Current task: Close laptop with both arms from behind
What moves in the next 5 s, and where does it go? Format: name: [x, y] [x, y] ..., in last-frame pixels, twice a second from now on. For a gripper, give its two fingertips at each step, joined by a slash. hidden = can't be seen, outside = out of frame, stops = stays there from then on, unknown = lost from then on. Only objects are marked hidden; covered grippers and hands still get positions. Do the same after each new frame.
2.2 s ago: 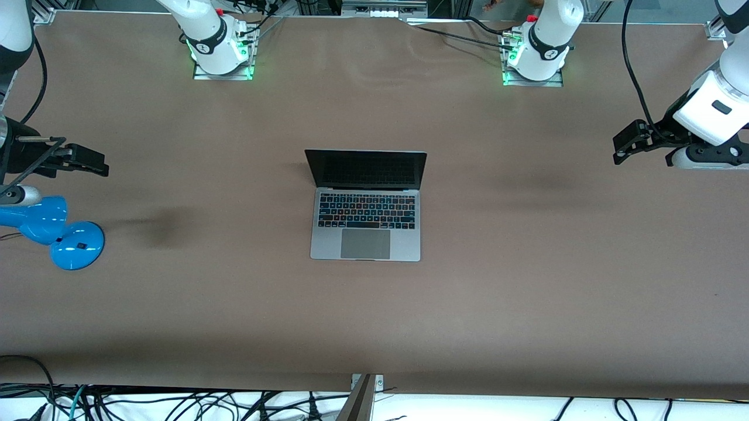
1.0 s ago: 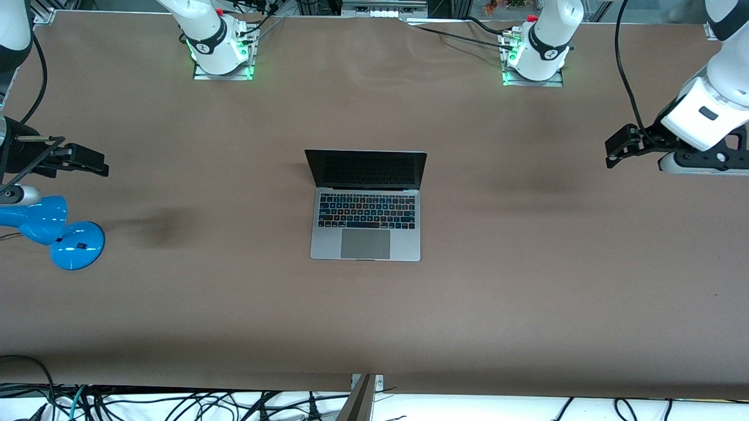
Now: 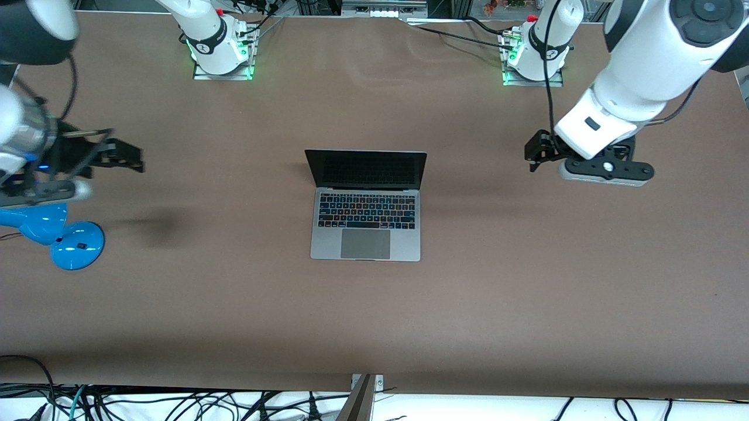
robot's left gripper: [532, 168]/[579, 172] [508, 162]/[553, 164] [480, 150]/[498, 149] [470, 144]/[470, 144] [442, 138]/[442, 138] [428, 144]/[428, 144] [418, 142]/[418, 142] [409, 155]/[410, 155] [410, 157]/[410, 157] [413, 164]/[413, 164] [409, 174]/[409, 174]
robot's right gripper: [93, 173]/[140, 168] [158, 162]/[204, 159] [217, 146]/[261, 148] [270, 142]/[297, 144] [309, 133]/[313, 133] [329, 134]/[332, 134] [335, 140]/[338, 140] [346, 148]/[349, 148] [351, 152]/[354, 152] [350, 162]/[353, 162] [351, 172]/[354, 172]

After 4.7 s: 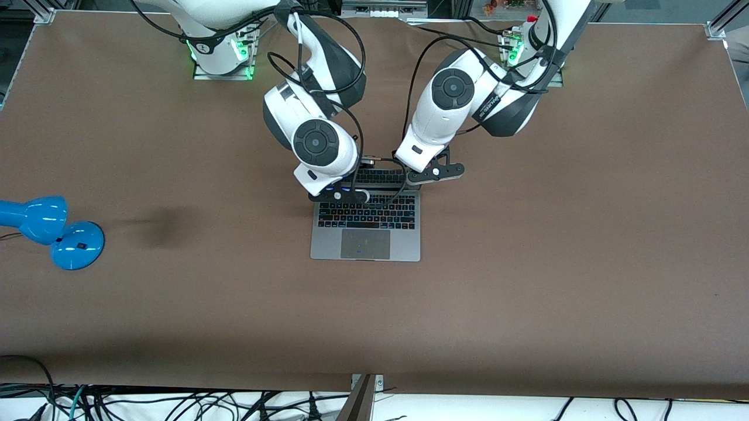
robot's left gripper: [412, 166]/[412, 166] [408, 177]/[409, 177] [406, 184]/[406, 184] [411, 196]/[411, 196] [413, 207]/[413, 207] [414, 215]/[415, 215] [415, 217]/[415, 217] [414, 219]/[415, 219] [416, 224]/[416, 223] stops
robot's right gripper: [350, 165]/[353, 165] [352, 175]/[354, 175] [349, 182]/[352, 183] [349, 195]/[352, 195] [347, 203]/[350, 203] [345, 210]/[348, 210] [347, 219]/[349, 219] [346, 222]/[349, 222] [345, 227]/[347, 227] [345, 234]/[347, 234] [346, 238]/[348, 238]

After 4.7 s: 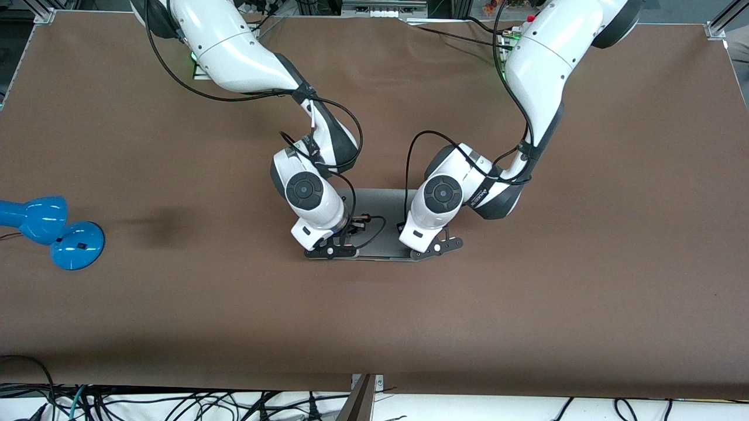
robot's left gripper: [417, 228]/[417, 228] [414, 230]/[415, 230] [415, 232]/[415, 232] [415, 232]/[415, 232] [412, 237]/[418, 235] [415, 235]/[443, 227] [446, 226]/[481, 217] [478, 217]/[515, 208] [545, 208]/[587, 200] [572, 192]/[616, 186] [593, 150]/[639, 147]
robot's right gripper: [345, 235]/[347, 235] [345, 239]/[347, 239] [344, 240]/[346, 240] [331, 245]/[350, 245] [303, 244]/[337, 245] [241, 228]/[280, 233] [154, 206]/[200, 213] [78, 202]/[127, 207] [39, 192]/[89, 197] [42, 196]/[91, 198] [74, 201]/[120, 201]

